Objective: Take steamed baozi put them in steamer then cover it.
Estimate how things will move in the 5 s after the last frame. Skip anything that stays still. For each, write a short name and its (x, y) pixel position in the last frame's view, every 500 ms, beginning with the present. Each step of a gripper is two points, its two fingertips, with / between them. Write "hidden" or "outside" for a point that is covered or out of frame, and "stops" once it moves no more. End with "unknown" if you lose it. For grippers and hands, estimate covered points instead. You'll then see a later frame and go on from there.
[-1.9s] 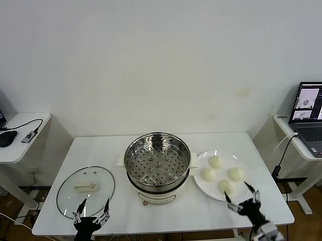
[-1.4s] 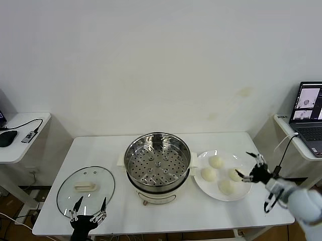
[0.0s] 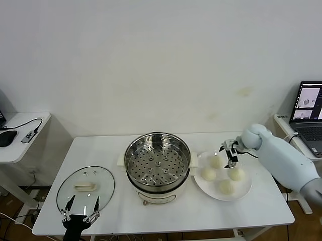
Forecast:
white baozi: (216, 162) (216, 162) (218, 158) (220, 154) (202, 131) (173, 127) (157, 140) (157, 145) stops
left gripper: (75, 195)/(99, 196) (72, 194)/(96, 195) (72, 194)/(96, 196) (73, 195)/(97, 196) (75, 194)/(98, 195) (74, 191)/(97, 192) (72, 189)/(96, 190) (71, 189)/(95, 190) (70, 188)/(94, 189) (71, 185)/(95, 186) (72, 184)/(96, 186)
right gripper: (224, 168)/(219, 151) (219, 169)/(214, 153) (220, 165)/(215, 151) (220, 161)/(216, 149) (202, 138)/(198, 125) (176, 133)/(167, 122) (164, 142)/(150, 134) (164, 147)/(150, 139) (167, 147)/(150, 139) (183, 146)/(166, 132) (211, 157)/(201, 138)

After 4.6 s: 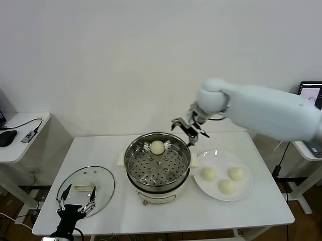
white baozi: (209, 174) (209, 174) (209, 174) (209, 174) (209, 174) (209, 173) (211, 166) (209, 149) (188, 138) (161, 147) (146, 155)
right gripper: (187, 146)/(172, 130) (217, 159)/(208, 140) (224, 171)/(217, 152) (219, 179)/(213, 161) (214, 181)/(209, 164) (212, 180)/(208, 165) (213, 173)/(210, 159) (212, 156)/(209, 142) (192, 145)/(189, 131) (165, 154)/(162, 139) (150, 162)/(146, 148)

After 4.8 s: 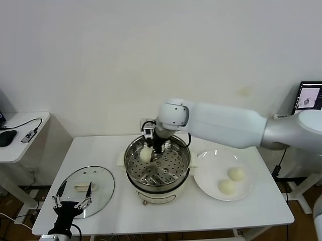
white baozi: (147, 154) (145, 157) (142, 159) stops
white baozi: (227, 187) (227, 187) (227, 187) (227, 187) (227, 187) (227, 187) (227, 187) (227, 187) (227, 186) (229, 178) (214, 145)
right gripper: (151, 161)/(148, 147) (148, 164)/(144, 148) (146, 166)/(139, 149) (176, 163)/(169, 145) (214, 172)/(207, 152) (232, 182)/(224, 162) (235, 193)/(228, 173) (231, 194)/(225, 178) (229, 192)/(224, 179) (230, 184)/(226, 171) (217, 151)/(213, 138)

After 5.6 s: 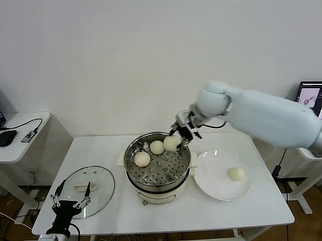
white baozi: (172, 143) (163, 159) (156, 172) stops
white baozi: (236, 174) (236, 174) (236, 174) (236, 174) (236, 174) (236, 174) (236, 174) (236, 174) (236, 174) (235, 168) (225, 149)
right gripper: (178, 148)/(170, 135) (169, 161)/(158, 152) (164, 172)/(149, 165) (168, 168)/(149, 159) (185, 158)/(170, 142) (224, 163)/(217, 143) (234, 172)/(229, 153) (241, 180)/(238, 163) (238, 181)/(235, 166) (236, 174)/(235, 162) (225, 155)/(223, 142)

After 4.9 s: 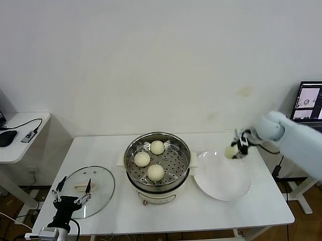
white baozi: (232, 152) (193, 137) (171, 148) (170, 156) (172, 158) stops
left gripper: (66, 176)/(91, 178) (67, 175)/(92, 177) (66, 174)/(91, 176) (65, 174)/(90, 176) (65, 173)/(89, 175) (64, 173)/(89, 175) (63, 175)/(88, 178) (62, 178)/(86, 181) (60, 181)/(85, 184) (63, 187)/(77, 197) (69, 183)/(78, 196)
right gripper: (232, 158)/(231, 146) (194, 144)/(194, 130) (173, 154)/(173, 141) (172, 163)/(171, 149) (174, 164)/(173, 148) (174, 163)/(172, 144) (181, 154)/(186, 138) (188, 146)/(200, 132) (195, 138)/(214, 126) (238, 151)/(262, 148) (251, 162)/(277, 160)

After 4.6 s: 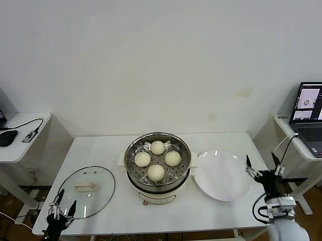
glass lid with cream handle: (86, 192) (86, 192) (86, 192) (86, 192) (86, 192) (85, 192) (80, 189) (74, 179) (86, 166) (113, 158) (137, 157)
left gripper: (64, 189)/(76, 200) (70, 182)/(78, 195) (76, 175)/(80, 189) (80, 170)/(81, 187) (81, 169)/(81, 187) (81, 171)/(80, 186) (78, 171)/(77, 182) (69, 159)/(69, 171) (79, 144)/(79, 156) (107, 136)/(106, 148) (133, 134)/(133, 147)
right gripper: (247, 154)/(272, 153) (253, 163)/(278, 162) (259, 173)/(284, 172) (262, 179)/(287, 178) (259, 181)/(285, 180) (256, 181)/(281, 179) (251, 180)/(277, 177) (248, 180)/(273, 177) (241, 183)/(265, 179) (233, 184)/(256, 180) (231, 186)/(254, 181)

